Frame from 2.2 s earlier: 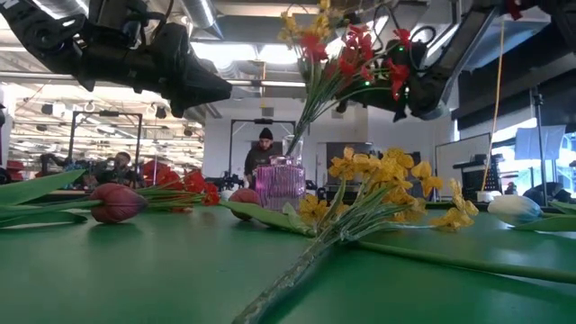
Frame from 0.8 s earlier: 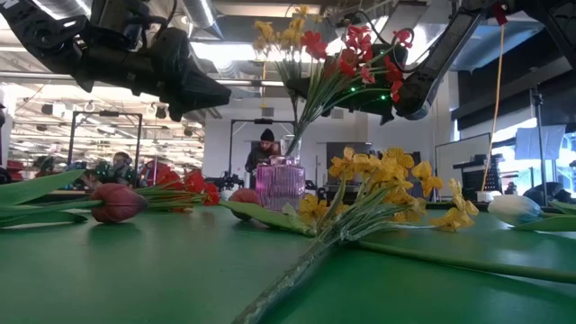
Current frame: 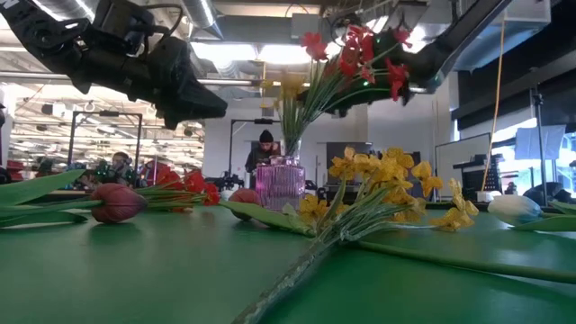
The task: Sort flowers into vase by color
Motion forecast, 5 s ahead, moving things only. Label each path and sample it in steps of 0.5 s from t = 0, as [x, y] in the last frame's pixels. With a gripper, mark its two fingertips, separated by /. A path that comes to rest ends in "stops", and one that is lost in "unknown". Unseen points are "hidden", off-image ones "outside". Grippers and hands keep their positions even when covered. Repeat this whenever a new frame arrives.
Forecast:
white and blue tulip: [196, 197] [196, 197] [196, 197] [196, 197] [196, 197] [196, 197] [216, 121] hidden [251, 22] [267, 34] [282, 45]
robot's left gripper: [226, 113]/[228, 107] [222, 121]/[225, 116] [197, 134]/[203, 132] [194, 149]/[203, 148] [179, 196]/[188, 197] [171, 208]/[177, 210] [208, 127]/[209, 127] [236, 11]/[236, 11] [256, 7]/[256, 7] [280, 16]/[280, 16] [291, 49]/[291, 49]
robot's right gripper: [298, 98]/[302, 105] [340, 82]/[345, 89] [380, 57]/[382, 68] [401, 55]/[400, 66] [420, 17]/[421, 29] outside outside/[440, 1] [424, 22]/[430, 30] [408, 35]/[416, 44] [396, 77]/[403, 84] [392, 82]/[398, 89]

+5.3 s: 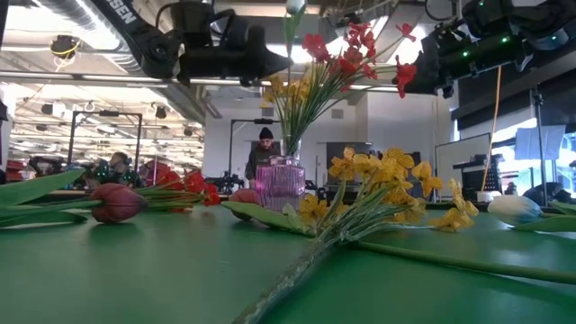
white and blue tulip: [292, 52] [279, 83] [271, 96] stops
white and blue tulip: [538, 215] [538, 215] [538, 215] [538, 215] [538, 215] [538, 215] [538, 215] [537, 156] [536, 97] [535, 38] hidden
robot's left gripper: [293, 62]/[293, 61] [286, 92]/[293, 88] [251, 61]/[260, 57] [205, 66]/[214, 60] [203, 85]/[211, 78] [204, 87]/[212, 79] [210, 99]/[218, 93] [213, 105]/[222, 97] [213, 104]/[222, 96] [228, 89]/[236, 81] [261, 34]/[266, 21]
robot's right gripper: [392, 82]/[398, 89] [392, 82]/[398, 89] [399, 79]/[406, 86] [432, 64]/[438, 74] [473, 87]/[478, 101] [553, 148]/[558, 163] outside outside outside outside outside

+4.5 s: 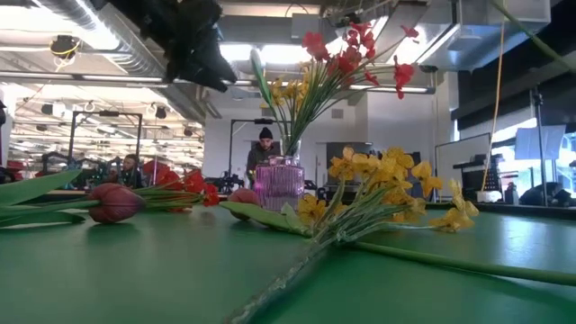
white and blue tulip: [535, 38] hidden hidden hidden [296, 33] [297, 36] [297, 37] [287, 36] [271, 37] [263, 38] [264, 38]
robot's left gripper: [228, 89]/[236, 81] [261, 34]/[266, 21] outside outside outside outside outside outside outside outside [269, 1]/[269, 1]
robot's right gripper: outside outside outside outside outside outside outside outside outside/[354, 5] [376, 8]/[380, 20] [395, 37]/[405, 47]

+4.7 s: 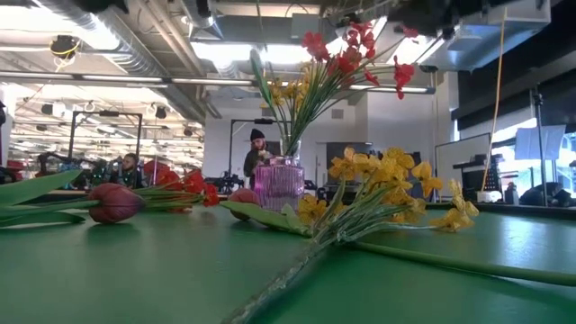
white and blue tulip: [263, 38] [265, 38] [267, 38] [267, 39] [269, 41] [281, 38] [287, 45] [291, 55] [294, 65] [297, 75] [294, 81]
robot's left gripper: outside [270, 21]/[270, 21] [269, 23]/[269, 23] [273, 20]/[273, 20] [271, 40]/[271, 40] [286, 32]/[286, 32] [289, 34]/[289, 34] [297, 61]/[297, 61] [297, 79]/[298, 78] [299, 88]/[299, 88] [298, 95]/[299, 95]
robot's right gripper: [387, 20]/[394, 31] [401, 50]/[414, 56] [398, 54]/[410, 61] [399, 81]/[407, 92] [400, 93]/[409, 103] [390, 97]/[398, 107] [386, 106]/[394, 114] [383, 112]/[392, 120] stops

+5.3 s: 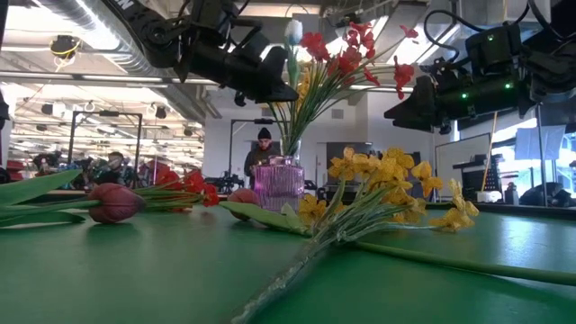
robot's left gripper: [297, 98]/[299, 97] [290, 115]/[297, 111] [275, 99]/[283, 95] [240, 87]/[247, 82] [184, 135]/[192, 135] [174, 132]/[183, 131] [168, 123]/[177, 119] [176, 132]/[183, 127] [171, 134]/[177, 126] [137, 148]/[146, 141] [114, 179]/[123, 174]
robot's right gripper: [383, 116]/[392, 124] [383, 116]/[392, 124] [384, 119]/[392, 126] [384, 120]/[393, 127] [384, 121]/[393, 128] [386, 130]/[395, 138] [386, 131]/[396, 139] stops

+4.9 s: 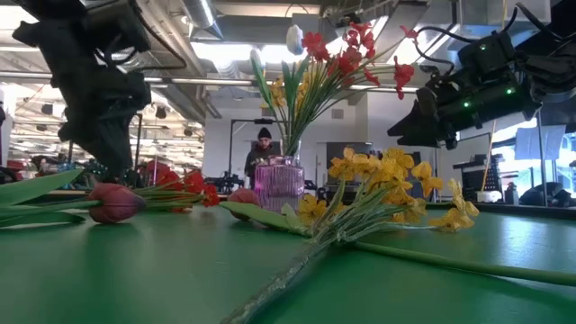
red flower bunch: [165, 193] [164, 193] [163, 193] [166, 180] [196, 105] [217, 42] [228, 28] [243, 31] [280, 43] [283, 50] [285, 59]
robot's left gripper: [119, 173]/[128, 168] [96, 203]/[104, 202] [93, 215]/[99, 218] [116, 206]/[116, 206] [198, 115]/[198, 115] [228, 30]/[229, 29] [226, 4]/[226, 3] [246, 22]/[246, 21] [287, 39]/[287, 38] [293, 60]/[293, 59] [294, 74]/[294, 73]

